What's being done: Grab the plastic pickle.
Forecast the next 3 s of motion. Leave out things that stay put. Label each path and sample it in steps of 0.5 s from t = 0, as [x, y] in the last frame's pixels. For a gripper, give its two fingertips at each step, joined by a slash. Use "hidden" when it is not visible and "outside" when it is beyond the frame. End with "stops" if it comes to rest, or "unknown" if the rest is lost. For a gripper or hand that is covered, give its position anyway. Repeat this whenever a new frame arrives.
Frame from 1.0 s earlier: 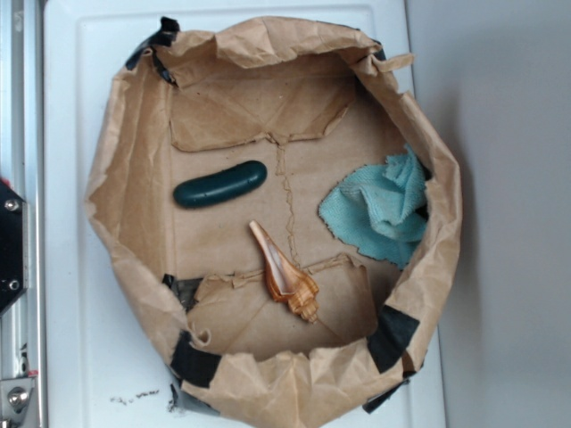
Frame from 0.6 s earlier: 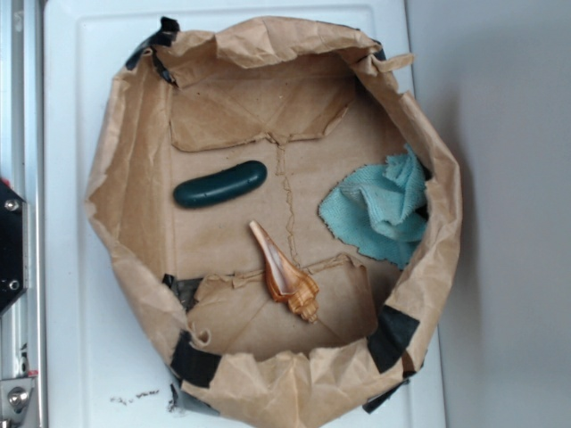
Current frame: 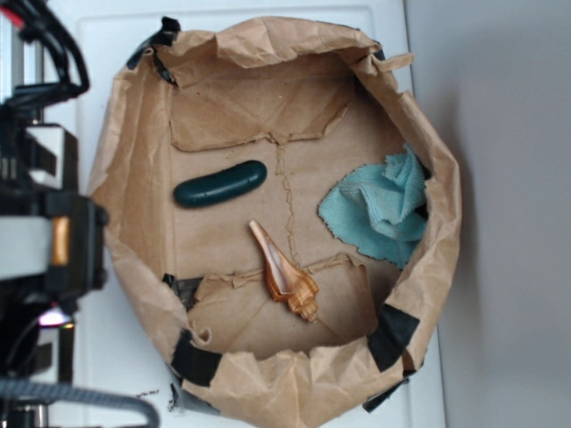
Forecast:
dark green plastic pickle: [220, 185] [220, 185] hidden hidden hidden hidden [198, 214]
robot's right gripper: [70, 212]/[61, 356] [77, 214]/[68, 358] [234, 197]/[219, 304] [268, 170]/[248, 256] [261, 201]/[244, 274] [233, 233]/[220, 282] [255, 223]/[247, 288]

